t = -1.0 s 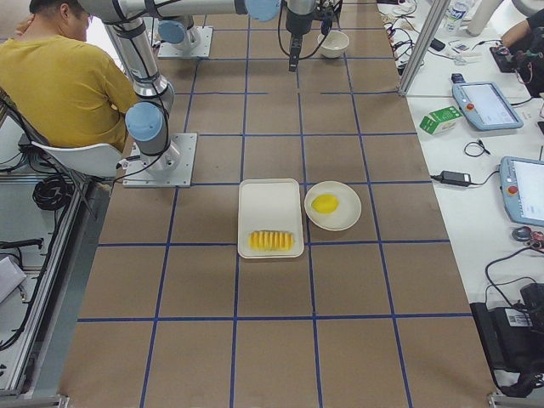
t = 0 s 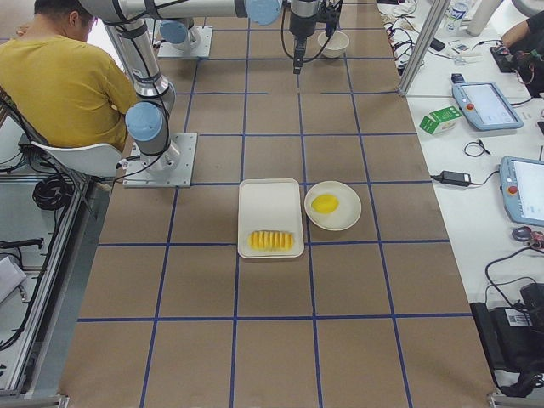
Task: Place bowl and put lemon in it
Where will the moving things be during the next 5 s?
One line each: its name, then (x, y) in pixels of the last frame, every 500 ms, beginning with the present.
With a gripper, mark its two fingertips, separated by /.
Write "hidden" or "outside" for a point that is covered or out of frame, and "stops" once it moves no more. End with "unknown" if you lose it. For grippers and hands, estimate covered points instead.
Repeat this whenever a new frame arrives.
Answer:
yellow lemon: (325, 203) (325, 203) (325, 203) (325, 203) (325, 203) (325, 203) (324, 198) (323, 175) (321, 153) (317, 124) (312, 94)
left gripper: (297, 74)/(298, 67) (313, 118)/(313, 110) (328, 163)/(328, 153) (336, 209)/(335, 198) (333, 211)/(332, 200) (330, 212)/(329, 201) (327, 207)/(327, 196) (326, 184)/(325, 173) (324, 161)/(323, 150) (320, 132)/(319, 122) (315, 101)/(314, 92)
right gripper: outside outside (328, 36)/(329, 30) (330, 44)/(331, 38) (329, 43)/(330, 38) (329, 41)/(329, 37) (325, 43)/(326, 39) (314, 54)/(315, 51) (303, 66)/(304, 62) outside outside

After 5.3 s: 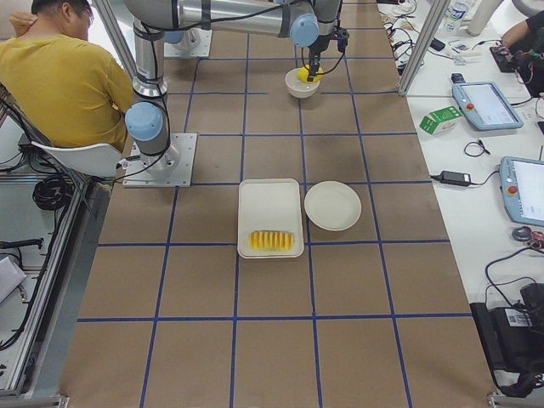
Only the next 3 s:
yellow lemon: (309, 74) (307, 76) (304, 79) (301, 82) stops
left gripper: (311, 81)/(311, 71) (308, 83)/(308, 74) (305, 86)/(305, 76) (302, 88)/(302, 79) (303, 87)/(303, 78) (305, 85)/(305, 76) (309, 84)/(309, 74)

